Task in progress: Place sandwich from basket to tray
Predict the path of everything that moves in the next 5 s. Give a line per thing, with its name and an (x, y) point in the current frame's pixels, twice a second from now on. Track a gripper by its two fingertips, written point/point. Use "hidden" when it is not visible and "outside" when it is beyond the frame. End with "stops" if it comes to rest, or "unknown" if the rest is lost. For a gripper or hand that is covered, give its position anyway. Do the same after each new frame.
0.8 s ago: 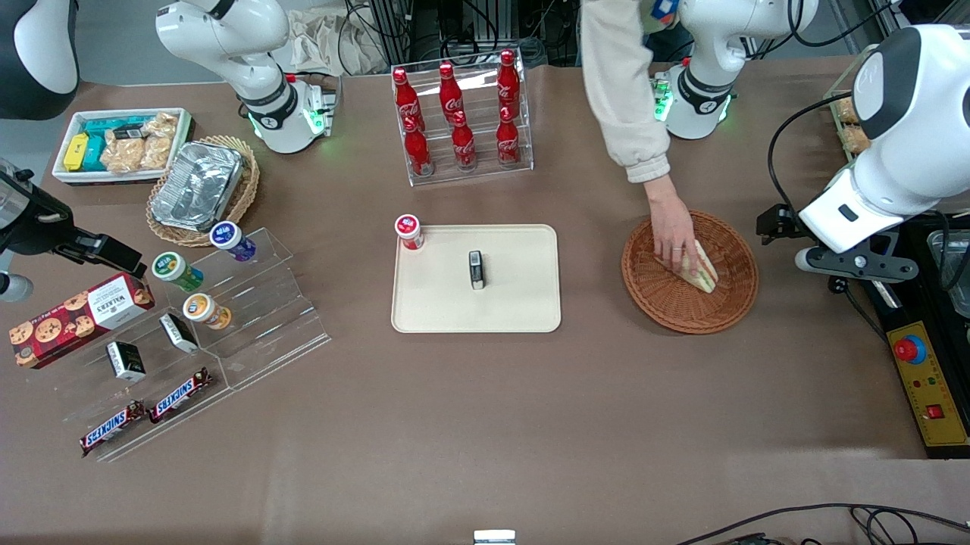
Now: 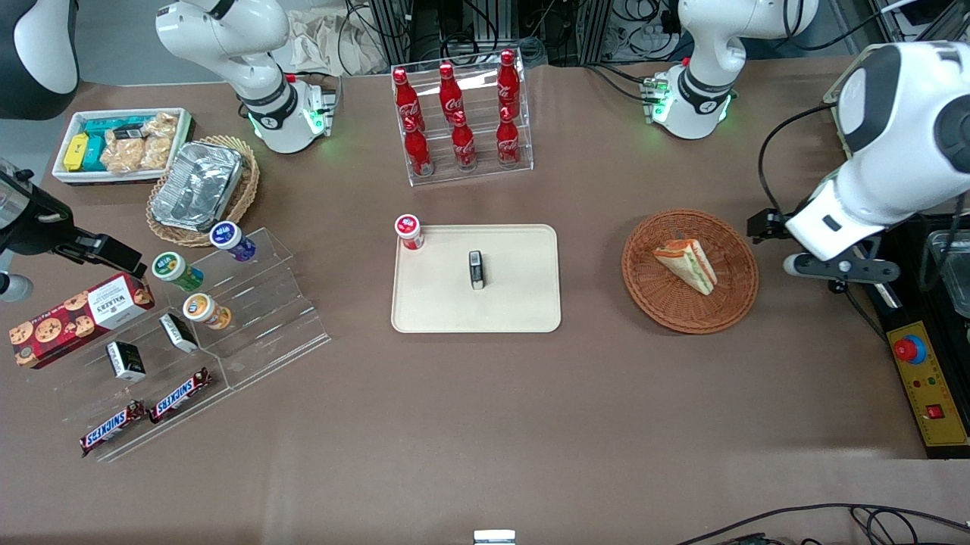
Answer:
wrapped triangular sandwich: (688, 265) (688, 265) (688, 265) (688, 266) (688, 267) (693, 265) (733, 242) (756, 223) (715, 228) (647, 245) (586, 254)
gripper: (756, 239)/(812, 243) (720, 247)/(766, 242) (693, 255)/(730, 236) (675, 267)/(706, 245) (675, 265)/(699, 248) (687, 258)/(693, 253) (736, 235)/(743, 232) (763, 210)/(771, 207) (719, 209)/(727, 206) (638, 220)/(646, 220) (574, 232)/(581, 233)

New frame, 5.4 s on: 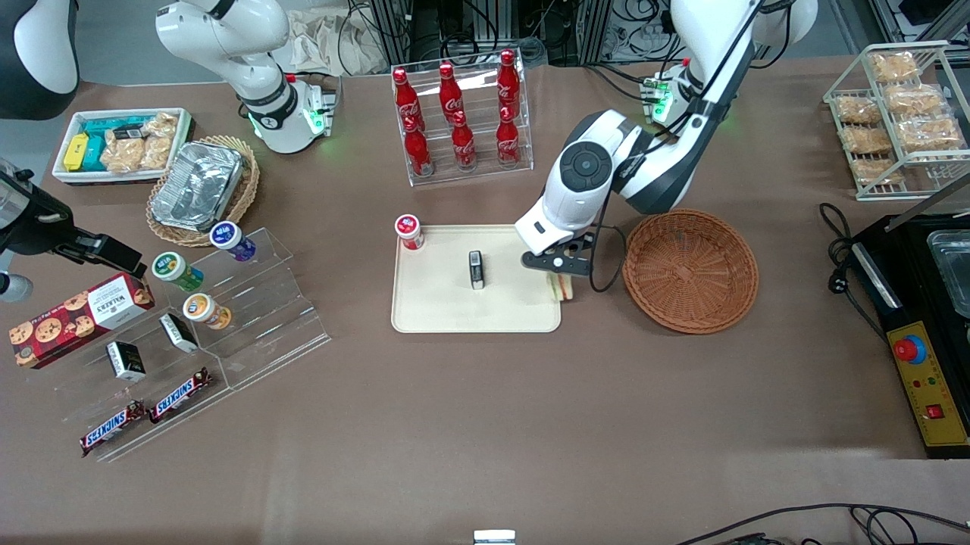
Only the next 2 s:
wrapped triangular sandwich: (556, 271) (532, 285) stops
gripper: (550, 250)/(556, 251) (529, 266)/(535, 267) (523, 266)/(552, 271) (600, 263)/(649, 265) (718, 258)/(772, 263)

